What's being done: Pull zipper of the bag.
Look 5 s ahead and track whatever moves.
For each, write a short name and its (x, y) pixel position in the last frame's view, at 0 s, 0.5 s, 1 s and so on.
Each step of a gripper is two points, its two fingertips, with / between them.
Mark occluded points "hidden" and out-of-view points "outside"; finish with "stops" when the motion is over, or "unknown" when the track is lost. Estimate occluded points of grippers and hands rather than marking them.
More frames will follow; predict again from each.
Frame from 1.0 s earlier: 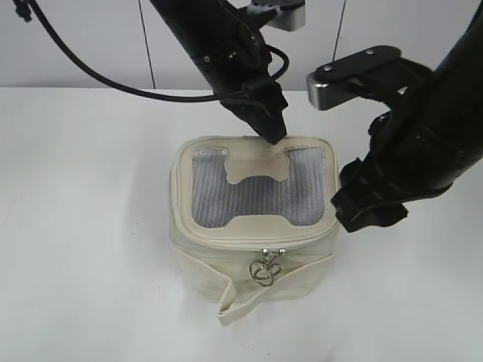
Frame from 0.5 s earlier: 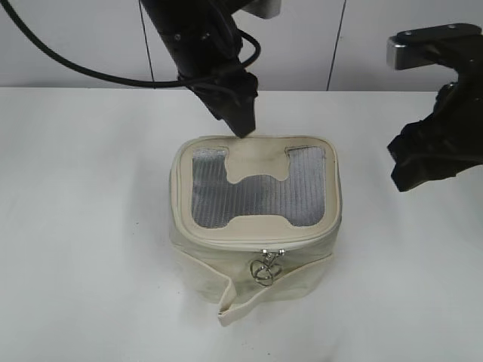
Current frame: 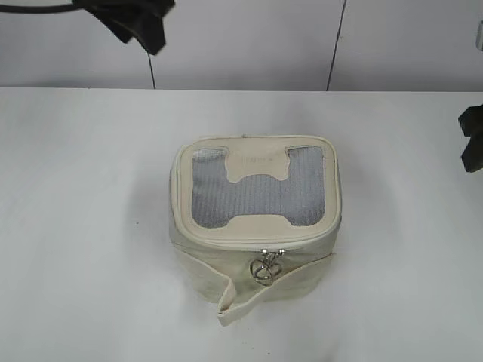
robot's left gripper: (135, 38)/(160, 50) outside outside stops
robot's right gripper: (470, 164)/outside outside outside outside outside stops

